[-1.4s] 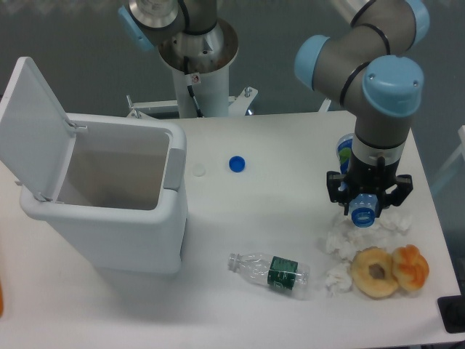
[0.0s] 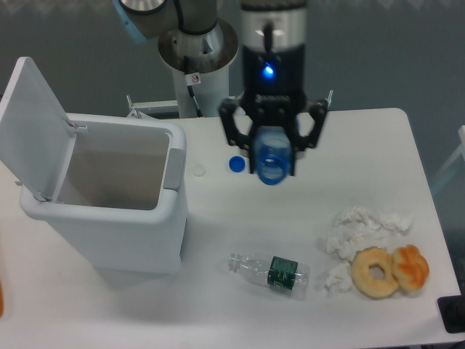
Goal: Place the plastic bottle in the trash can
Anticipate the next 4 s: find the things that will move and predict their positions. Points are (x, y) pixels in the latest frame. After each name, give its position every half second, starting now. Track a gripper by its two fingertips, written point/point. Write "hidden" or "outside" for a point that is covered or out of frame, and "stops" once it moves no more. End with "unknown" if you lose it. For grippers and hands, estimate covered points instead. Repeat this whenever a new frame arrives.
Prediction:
blue plastic bottle: (275, 142) (198, 139) (146, 137) (119, 152) (99, 162) (128, 177) hidden hidden hidden
gripper: (271, 167)/(271, 167) (182, 167)/(182, 167) (136, 161)/(135, 161) (106, 182)/(103, 182) (97, 195)/(76, 190) (104, 188)/(39, 171) (144, 191)/(82, 176) (291, 182)/(238, 171) (352, 188)/(308, 171)

